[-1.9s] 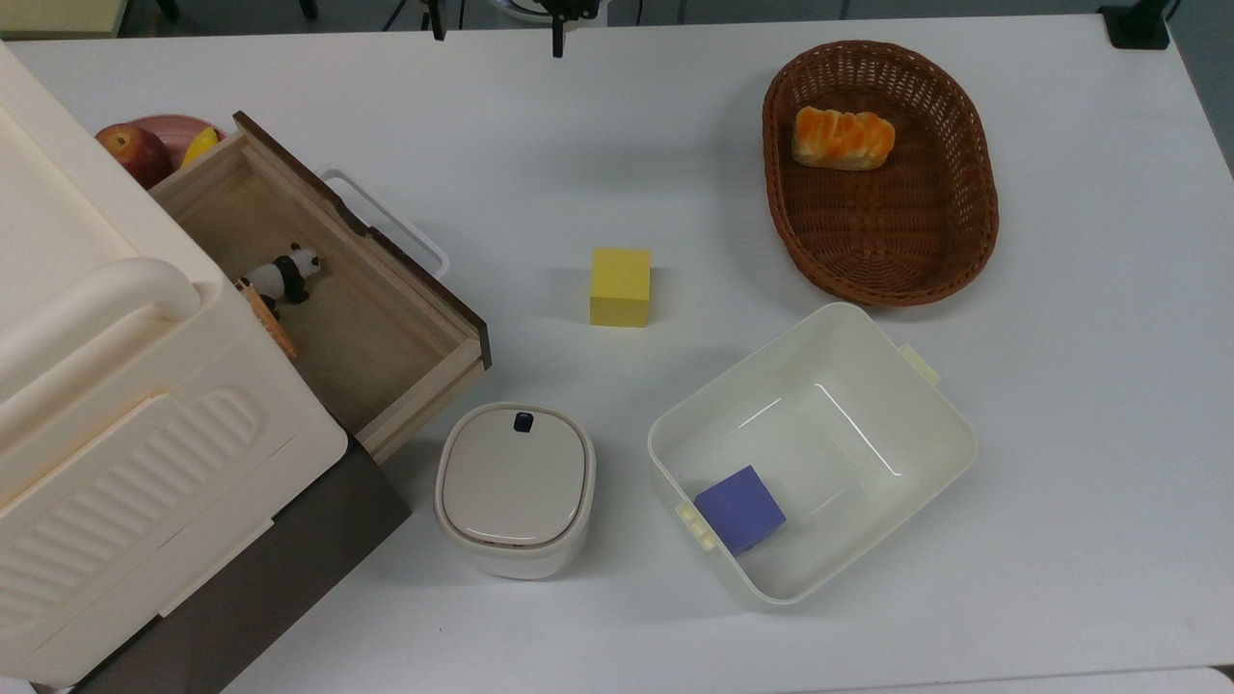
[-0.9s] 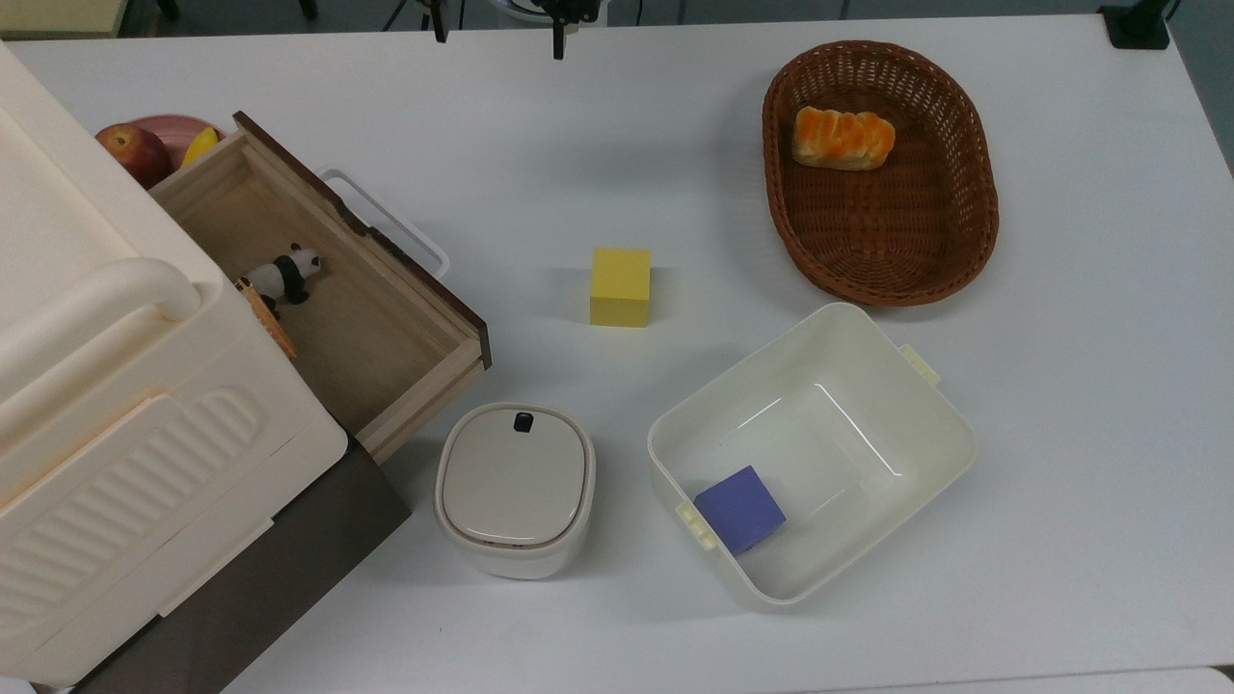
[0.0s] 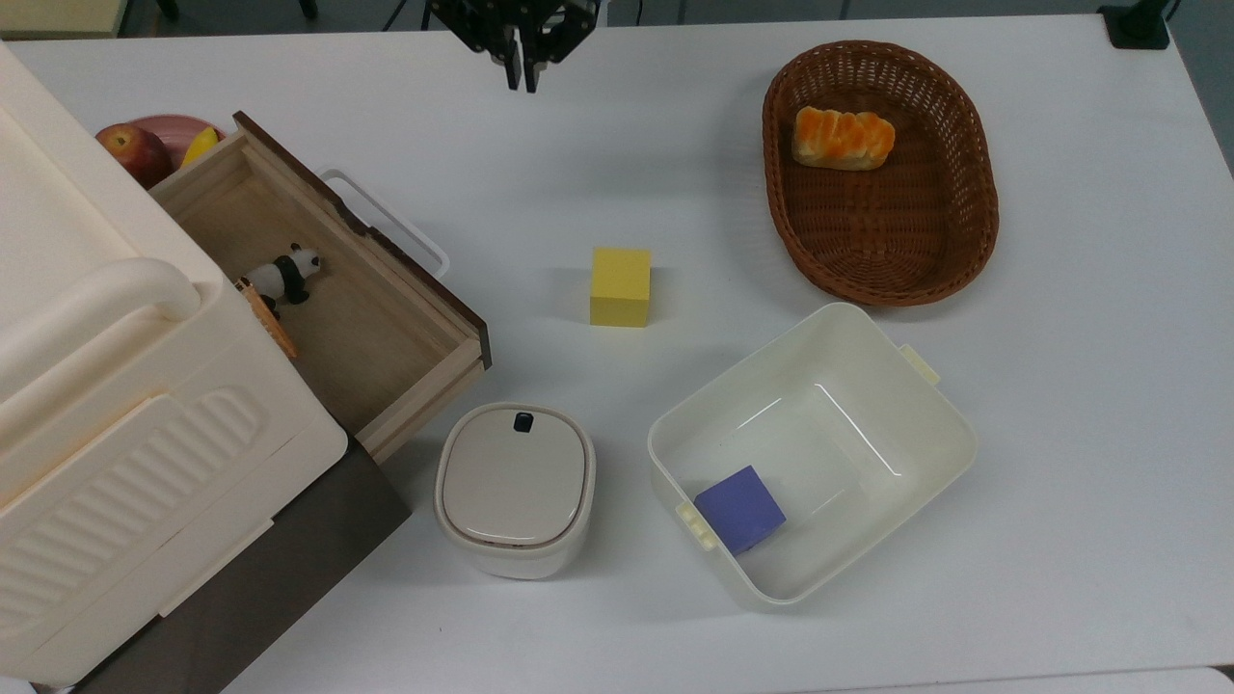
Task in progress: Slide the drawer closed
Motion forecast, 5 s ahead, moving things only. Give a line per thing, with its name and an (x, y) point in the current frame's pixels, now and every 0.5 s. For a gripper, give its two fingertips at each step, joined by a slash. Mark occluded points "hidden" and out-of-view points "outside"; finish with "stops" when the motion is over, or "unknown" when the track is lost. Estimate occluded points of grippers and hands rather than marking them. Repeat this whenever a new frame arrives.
wooden drawer with white handle: (285, 312) (285, 312) (285, 312) (285, 312) (278, 321) (242, 350) (213, 373) (190, 393) (169, 411) stops
gripper: (515, 80)/(533, 82) (446, 152)/(447, 152) (418, 192)/(419, 192) (414, 203)/(415, 203) (410, 222)/(410, 223) (366, 237)/(367, 238) (318, 246)/(319, 247) (303, 259)/(303, 260) (277, 274)/(278, 274) (266, 272)/(266, 273) (265, 272)/(265, 272)

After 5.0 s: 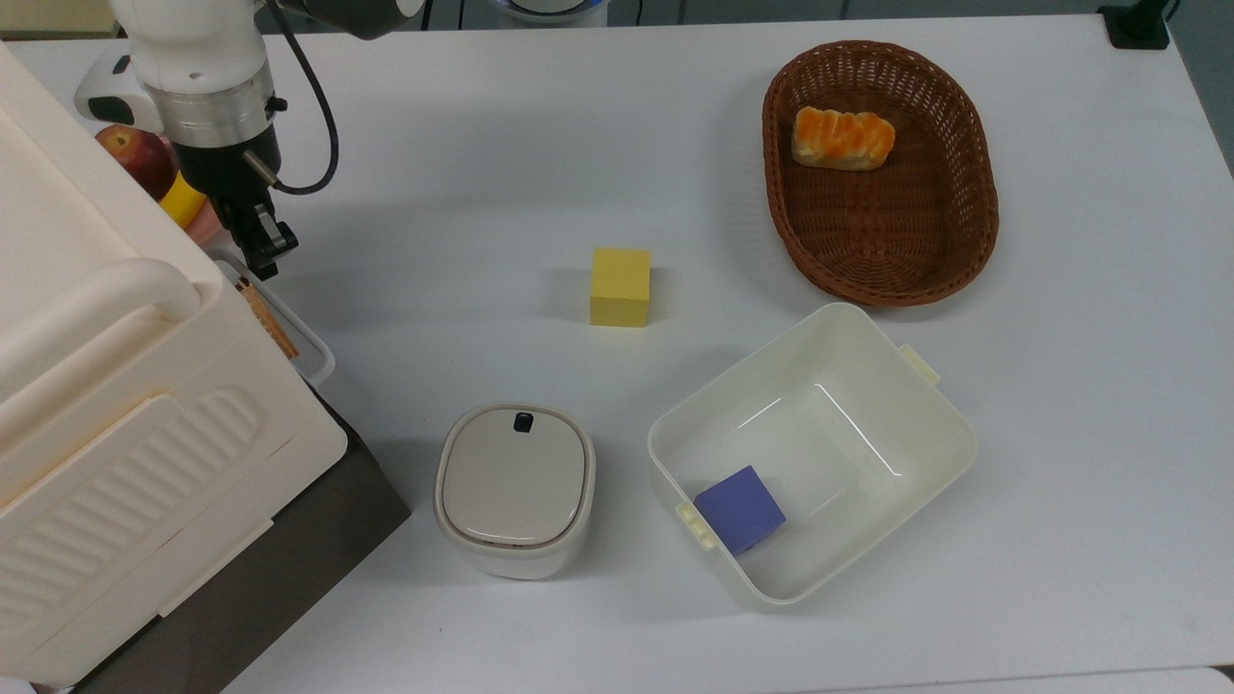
gripper: (265, 272)/(265, 272) (263, 272)/(263, 272) (292, 281)/(293, 282) (462, 250)/(463, 250) (513, 107)/(572, 107) (504, 54)/(620, 50) (501, 61)/(615, 60) (500, 62)/(615, 61) (497, 62)/(612, 61) (498, 65)/(612, 64) (500, 80)/(612, 80)

